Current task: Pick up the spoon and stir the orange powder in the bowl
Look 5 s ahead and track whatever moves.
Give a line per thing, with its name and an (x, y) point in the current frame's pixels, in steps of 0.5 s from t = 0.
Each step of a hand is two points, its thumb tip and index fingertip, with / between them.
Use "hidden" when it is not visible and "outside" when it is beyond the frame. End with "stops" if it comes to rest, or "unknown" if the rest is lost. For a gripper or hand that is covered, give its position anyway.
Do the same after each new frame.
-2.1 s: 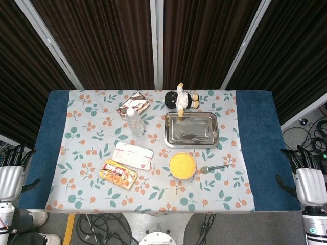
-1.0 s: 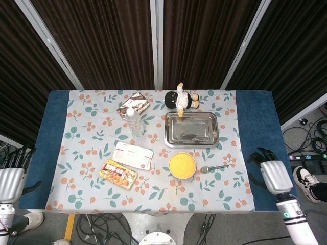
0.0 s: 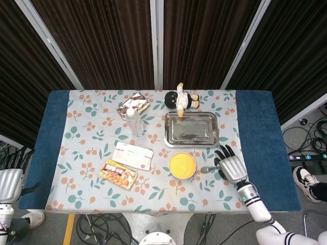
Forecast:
metal spoon: (213, 168) (213, 168) (214, 169) (206, 164) (189, 161) (182, 160) (182, 159) (181, 159) stops
right robot hand: (219, 170)/(216, 165) (219, 170)/(215, 165) (218, 170)/(215, 166) (210, 163)/(207, 160) (193, 159)/(191, 156) (189, 157)/(183, 150) (191, 154)/(183, 143) (188, 154)/(181, 146) (184, 158)/(177, 150) stops

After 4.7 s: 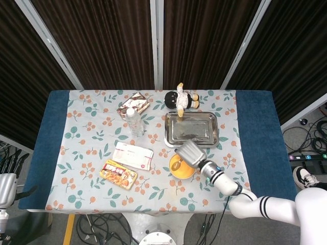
metal spoon: (180, 161) (181, 161) (182, 160) (182, 160) hidden hidden hidden hidden (181, 158) (183, 155) (183, 153)
right robot hand: (183, 159)/(176, 152) (183, 159)/(175, 151) (184, 157)/(177, 149) (184, 156)/(178, 149) (180, 160)/(172, 154) (182, 157)/(173, 151) (181, 157)/(173, 151) (180, 161)/(169, 157) (181, 161)/(169, 158) (183, 157)/(171, 153) (183, 156)/(170, 154)

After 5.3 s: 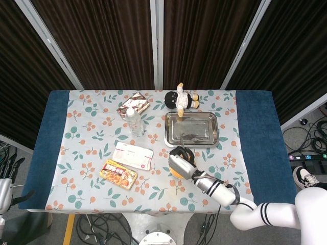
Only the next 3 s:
metal spoon: (184, 152) (185, 154) (188, 146) (188, 131) (186, 130) (187, 125) (187, 125)
left robot hand: (34, 191)/(25, 158) (32, 191)/(24, 158) (34, 190)/(26, 157) (35, 189)/(27, 156) (34, 190)/(26, 157) (34, 190)/(26, 157) (36, 185)/(29, 152)
right robot hand: (184, 156)/(173, 153) (185, 157)/(172, 153) (188, 149)/(175, 146) (190, 130)/(183, 125) (189, 129)/(183, 124) (192, 126)/(188, 118) (230, 141)/(227, 124)

